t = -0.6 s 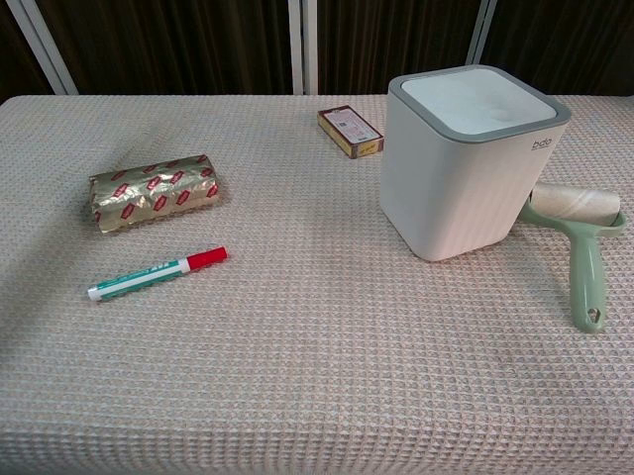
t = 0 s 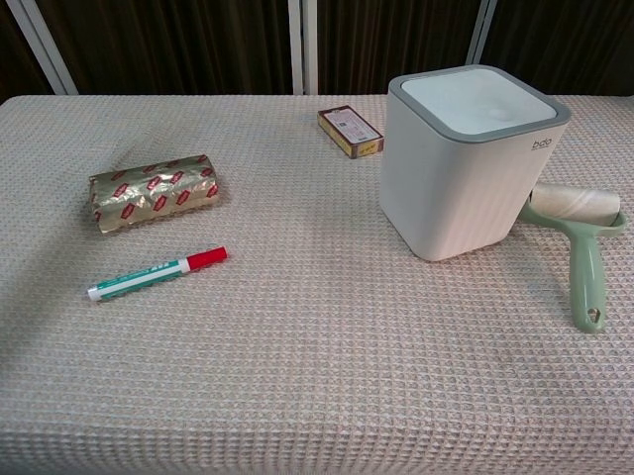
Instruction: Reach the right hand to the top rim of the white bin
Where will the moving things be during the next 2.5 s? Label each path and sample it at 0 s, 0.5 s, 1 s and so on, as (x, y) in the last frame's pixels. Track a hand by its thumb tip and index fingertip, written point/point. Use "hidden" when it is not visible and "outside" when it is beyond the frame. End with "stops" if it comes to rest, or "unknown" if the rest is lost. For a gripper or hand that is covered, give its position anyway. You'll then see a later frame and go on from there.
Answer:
white bin lid: (477, 101) (477, 101) (477, 101) (478, 102) (454, 47) (451, 46)
black robot hand: outside outside (632, 158)/(524, 97) (632, 164)/(525, 114) outside outside

